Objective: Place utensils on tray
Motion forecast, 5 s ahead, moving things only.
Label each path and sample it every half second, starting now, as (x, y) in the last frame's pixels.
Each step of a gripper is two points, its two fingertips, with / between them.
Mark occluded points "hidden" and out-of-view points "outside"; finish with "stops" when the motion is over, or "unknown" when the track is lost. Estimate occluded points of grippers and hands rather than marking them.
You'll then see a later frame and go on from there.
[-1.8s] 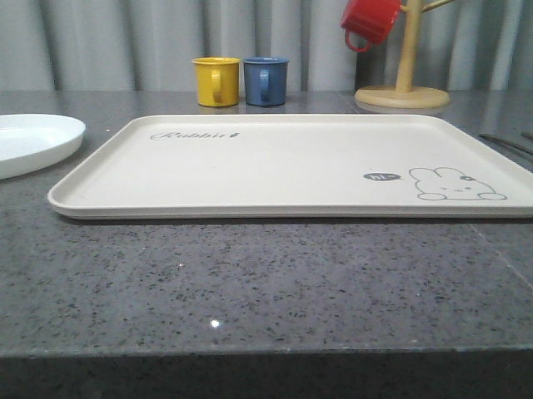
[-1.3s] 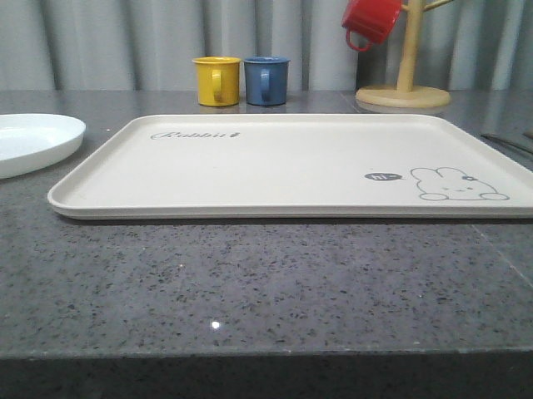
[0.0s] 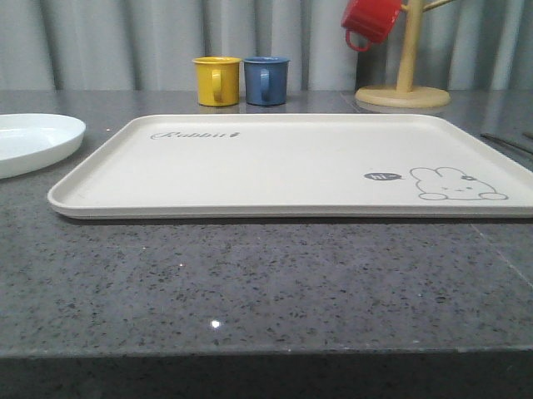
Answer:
white plate: (3, 145) (3, 145) (3, 145) (3, 145) (11, 130) (117, 101) (208, 154) (209, 160) stops
robot's left gripper: outside outside outside outside outside (41, 54)/(42, 54) (141, 125)/(142, 125) (122, 96)/(151, 88) outside outside outside

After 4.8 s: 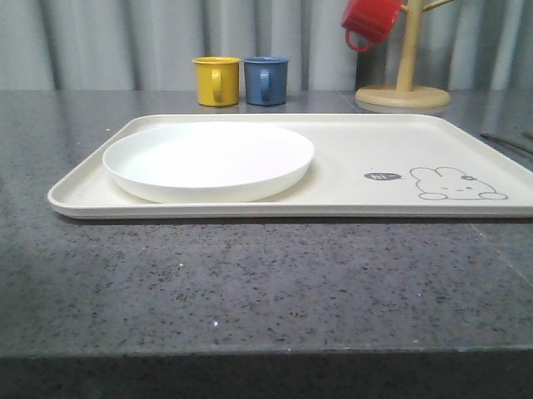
metal fork: (523, 150) (523, 150) (503, 132) (478, 110) (452, 88) (372, 126) (358, 159) stops
robot's right gripper: outside outside outside outside (451, 81)/(457, 81) (360, 126)/(367, 127) (347, 139)/(365, 141) (390, 68)/(424, 66) outside outside outside

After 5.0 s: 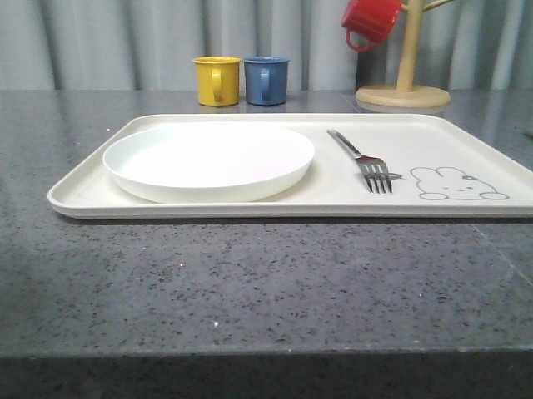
metal chopsticks: (530, 136) (531, 134) (468, 126) (438, 139) (417, 156) (412, 160) stops
metal spoon: hidden hidden hidden hidden hidden hidden hidden hidden hidden (469, 135) (466, 157)
robot's right gripper: outside outside (516, 121)/(531, 122) (428, 154)/(444, 158) (462, 89)/(500, 94) outside outside outside outside (468, 140)/(474, 141) (459, 132)/(488, 140)

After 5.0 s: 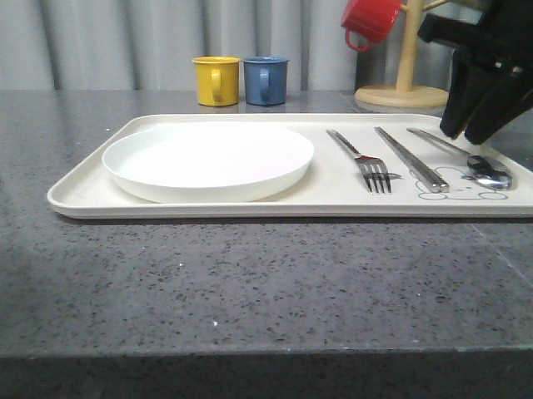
robot's right gripper: (460, 126)/(489, 134) outside outside outside outside outside outside outside outside outside outside

